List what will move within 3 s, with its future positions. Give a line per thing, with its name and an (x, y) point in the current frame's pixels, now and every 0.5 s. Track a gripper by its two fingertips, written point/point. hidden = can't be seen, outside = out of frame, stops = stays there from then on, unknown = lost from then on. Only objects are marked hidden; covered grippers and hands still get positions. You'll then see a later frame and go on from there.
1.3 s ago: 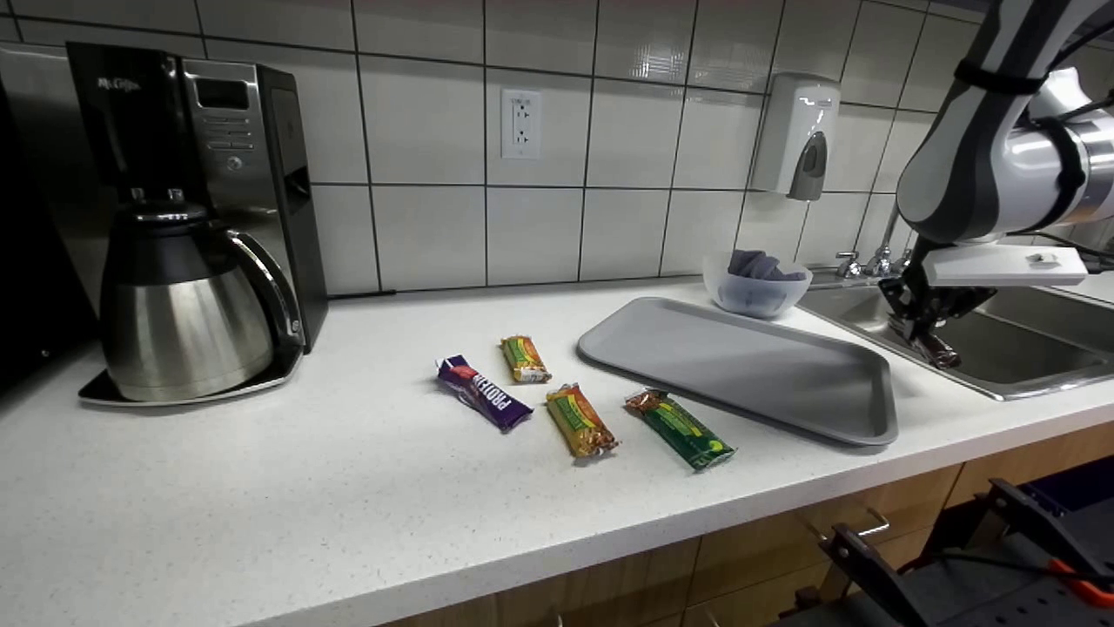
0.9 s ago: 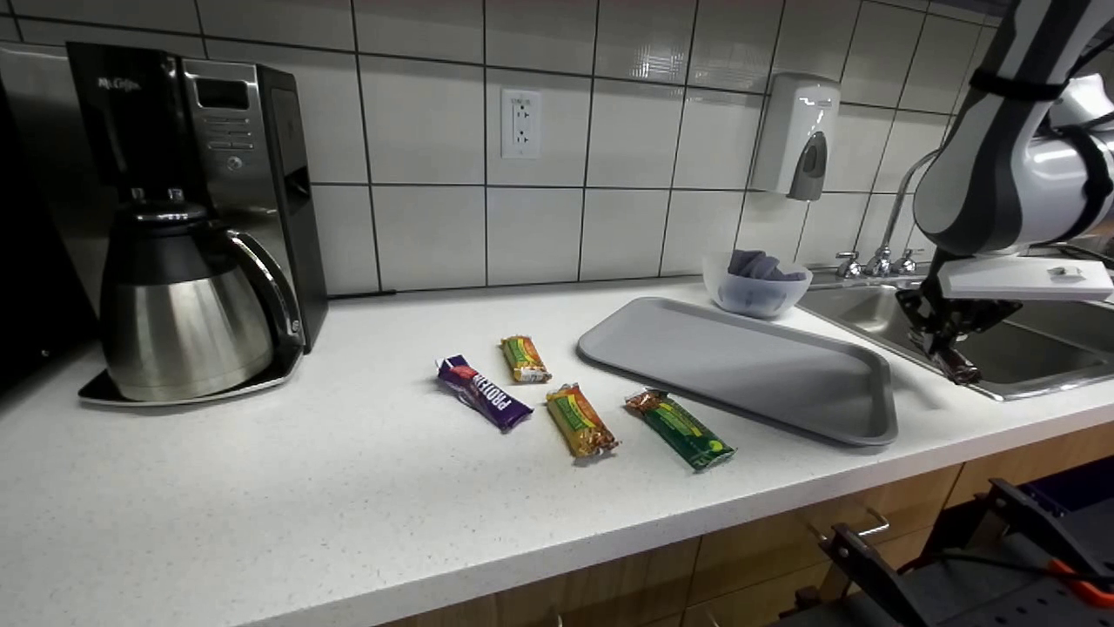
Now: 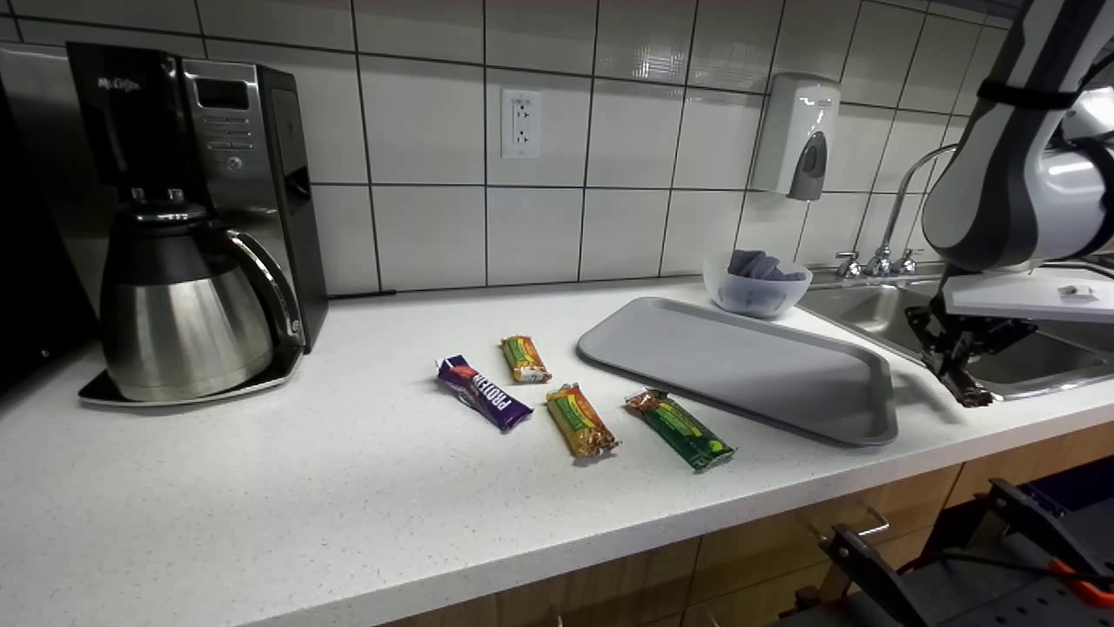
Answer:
gripper: (954, 372)/(942, 371) (971, 375)/(931, 373) (991, 366)/(913, 362) (958, 344)/(885, 342) (910, 323)/(842, 322) (866, 305)/(803, 305) (838, 296)/(777, 297)

